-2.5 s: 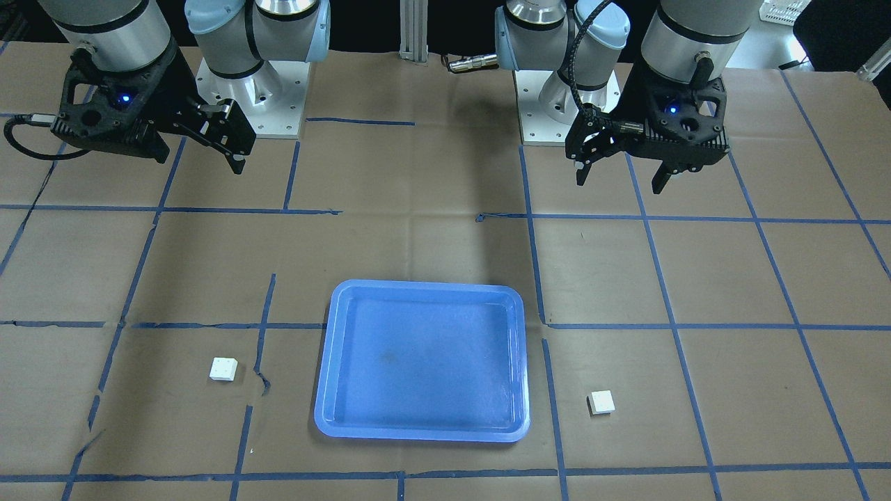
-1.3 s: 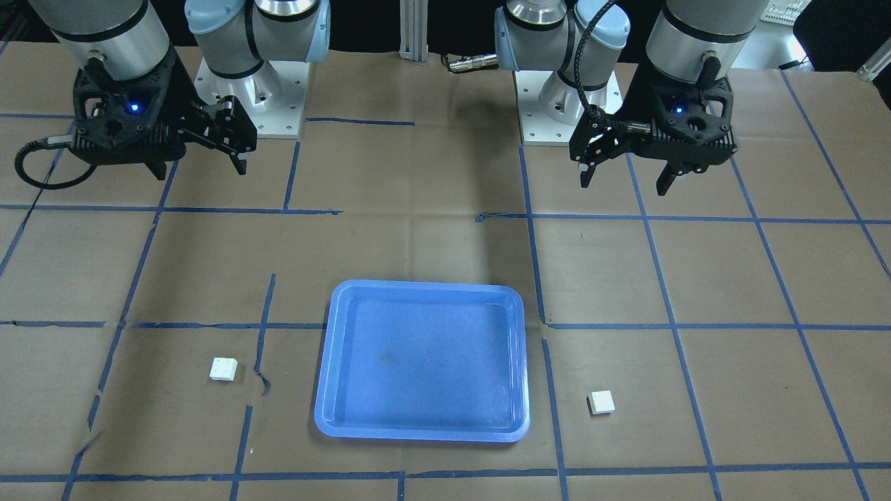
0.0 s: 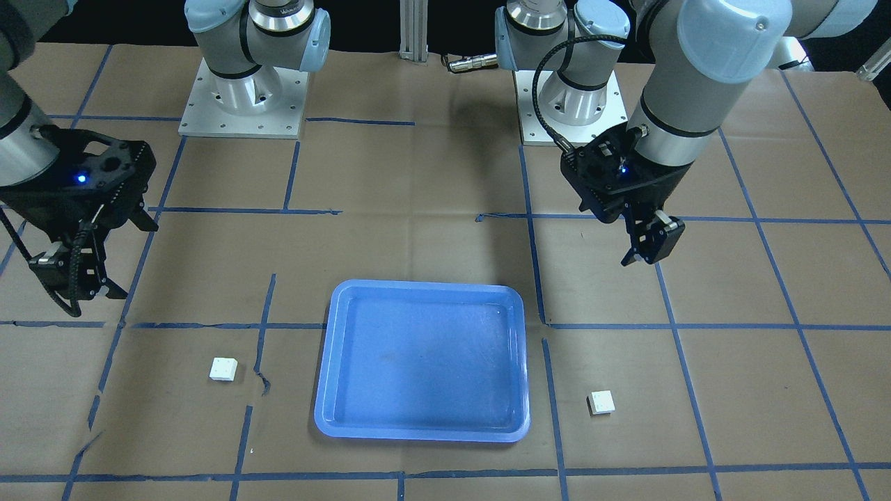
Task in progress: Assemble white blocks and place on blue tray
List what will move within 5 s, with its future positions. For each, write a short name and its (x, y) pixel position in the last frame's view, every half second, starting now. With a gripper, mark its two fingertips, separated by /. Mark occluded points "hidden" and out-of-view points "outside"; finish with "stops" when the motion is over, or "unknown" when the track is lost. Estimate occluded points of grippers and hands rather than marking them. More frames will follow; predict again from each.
white block: (601, 402) (601, 402) (601, 402) (601, 402) (601, 402) (601, 402) (562, 394) (523, 385) (464, 354) (442, 343) (438, 341)
robot's left gripper: (625, 262)/(586, 213) (622, 351)/(601, 296) (621, 409)/(604, 355) (618, 421)/(603, 369) (609, 423)/(596, 372) (607, 424)/(596, 386) (608, 417)/(602, 397) (532, 397)/(527, 376) (460, 361)/(458, 341) (439, 351)/(439, 332) (438, 349)/(437, 331)
robot's right gripper: (152, 233)/(122, 294) (158, 273)/(144, 334) (180, 299)/(169, 360) (205, 327)/(192, 383) (218, 337)/(202, 390) (227, 336)/(212, 387) (229, 335)/(216, 384) (230, 342)/(220, 380) (228, 352)/(221, 374) (216, 363)/(210, 384) (202, 372)/(195, 393)

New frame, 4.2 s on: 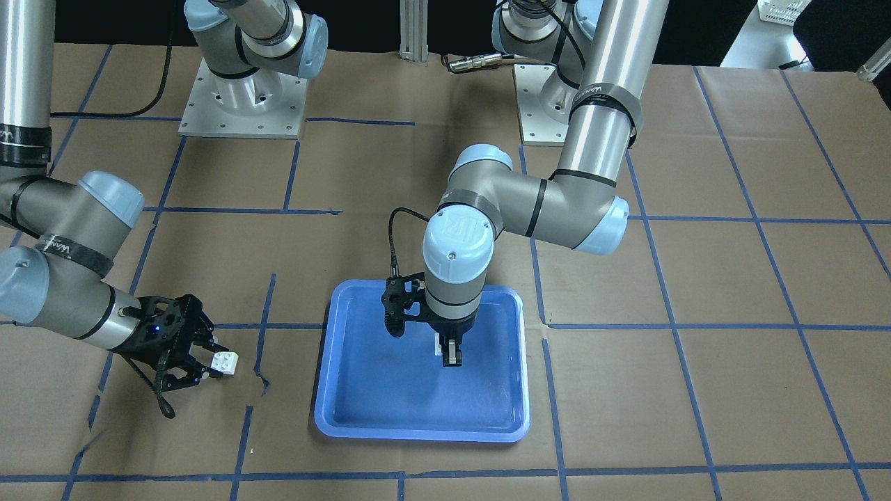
white block: (224, 363) (216, 367) (208, 372) (217, 372) (258, 365) (300, 359) (344, 349) (390, 338) (394, 344) (401, 343) (407, 342)
robot's left gripper: (449, 355)/(448, 336) (438, 349)/(438, 331) (438, 350)/(437, 332) (438, 354)/(436, 329) (444, 358)/(440, 321) (501, 304)/(489, 265) (549, 223)/(527, 185) (590, 205)/(545, 176) (612, 207)/(547, 195) (628, 192)/(556, 183) (631, 182)/(559, 174)
robot's right gripper: (226, 354)/(220, 375) (211, 368)/(204, 389) (201, 370)/(194, 392) (210, 366)/(204, 388) (233, 363)/(229, 384) (287, 353)/(283, 374) (356, 340)/(354, 361) (388, 330)/(386, 350) (392, 336)/(390, 355) (403, 335)/(402, 354) (407, 334)/(406, 353)

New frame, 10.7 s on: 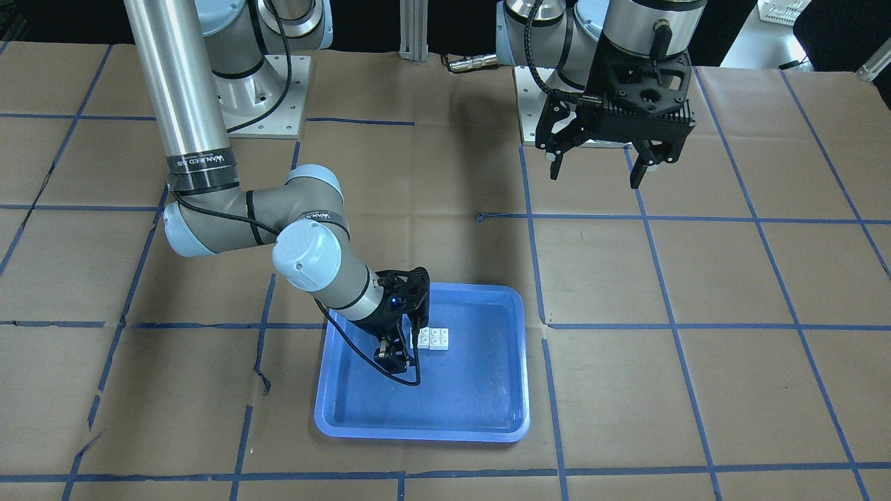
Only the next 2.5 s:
robot's right gripper: (416, 315)/(413, 362) (405, 315)/(400, 364) (362, 295)/(334, 346) (309, 260)/(251, 293) (248, 210)/(176, 222) (249, 177)/(176, 174)

